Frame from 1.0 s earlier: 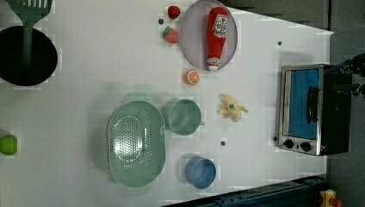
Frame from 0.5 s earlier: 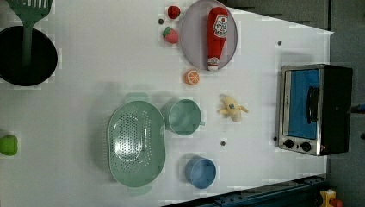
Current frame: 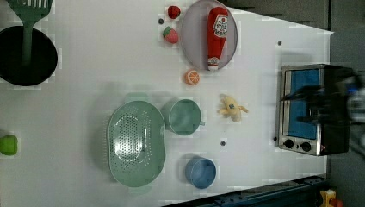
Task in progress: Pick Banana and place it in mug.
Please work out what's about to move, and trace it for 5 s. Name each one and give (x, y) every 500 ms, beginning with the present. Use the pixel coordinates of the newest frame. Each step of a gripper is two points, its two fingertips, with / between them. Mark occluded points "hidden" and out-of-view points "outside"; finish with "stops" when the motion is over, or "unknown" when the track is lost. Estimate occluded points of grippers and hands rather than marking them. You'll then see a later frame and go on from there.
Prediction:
yellow plush peeled banana: (232, 108) (232, 108) (232, 108) (234, 106) (241, 103) (263, 98) (274, 102) (245, 117) (208, 124) (185, 117) (184, 116)
black two-finger robot gripper: (281, 99)/(297, 119) (233, 122)/(251, 129) (229, 107)/(241, 111) (229, 109)/(238, 110) (235, 109)/(241, 110) (255, 106)/(261, 107) (264, 110)/(270, 112) (234, 126)/(241, 129) (198, 132)/(205, 136) (187, 130)/(209, 142) (196, 115)/(217, 129)

